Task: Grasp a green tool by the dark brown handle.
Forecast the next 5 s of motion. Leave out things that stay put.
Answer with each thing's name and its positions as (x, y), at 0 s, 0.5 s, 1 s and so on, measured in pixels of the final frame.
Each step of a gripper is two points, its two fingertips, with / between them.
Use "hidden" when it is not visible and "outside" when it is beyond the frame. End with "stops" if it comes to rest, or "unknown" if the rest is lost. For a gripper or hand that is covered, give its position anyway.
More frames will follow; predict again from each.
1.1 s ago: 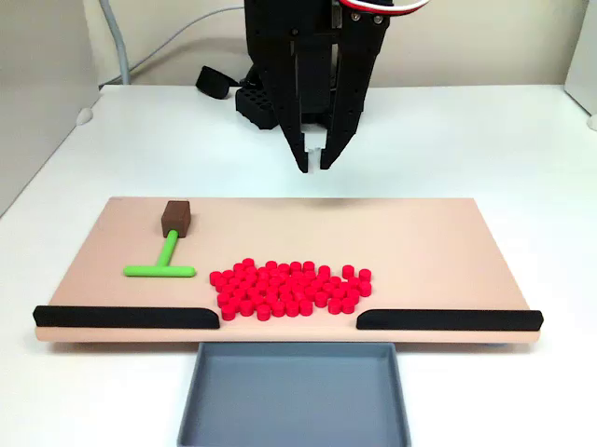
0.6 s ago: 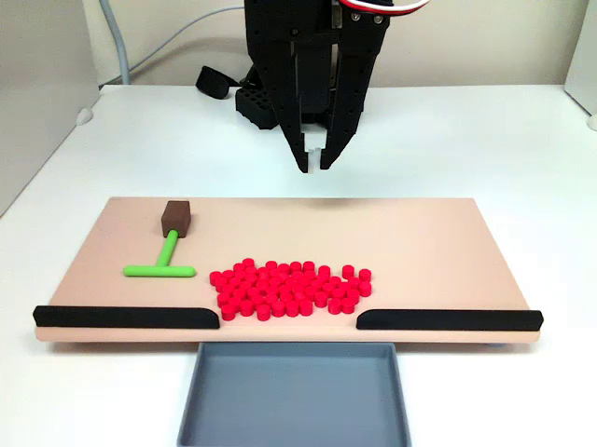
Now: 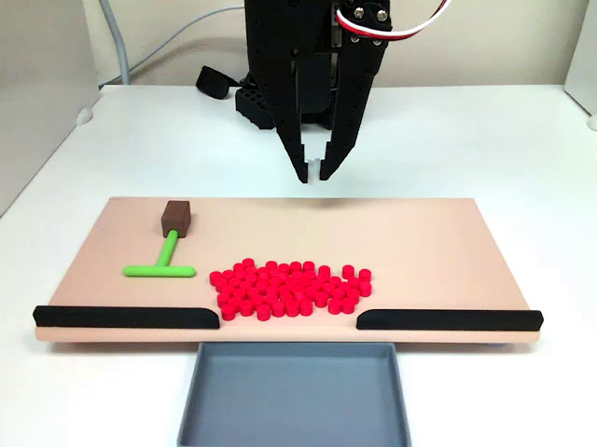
gripper: (311, 181)/(312, 181) (311, 182)/(312, 182) (311, 182)/(312, 182) (295, 177)/(296, 177) (248, 165)/(248, 165) (217, 149)/(218, 149) (175, 155)/(177, 155) (177, 165)/(177, 165) (165, 179)/(198, 180) (158, 195)/(199, 197) (151, 209)/(191, 210)

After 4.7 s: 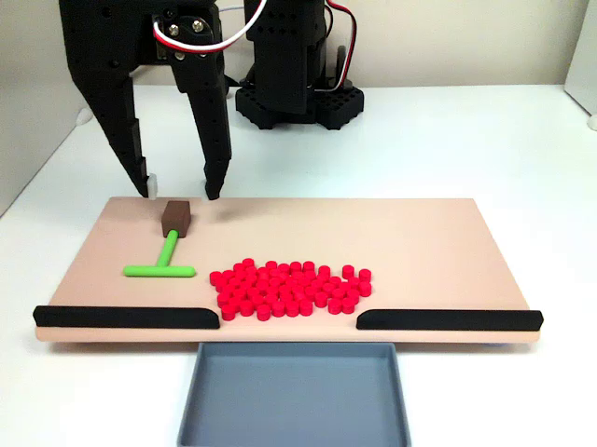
green tool with brown handle: (168, 245) (168, 245) (168, 245) (168, 245) (169, 246) (176, 241) (185, 226) (213, 200) (258, 172) (289, 165) (293, 167)
gripper: (154, 201)/(195, 203) (152, 211)/(190, 212) (155, 222)/(186, 223) (159, 222)/(182, 223) (160, 222)/(177, 222) (168, 223)/(183, 223) (177, 209)/(192, 210) (202, 174)/(217, 175) (248, 149)/(263, 150) (277, 142)/(293, 142) (295, 141)/(310, 142)

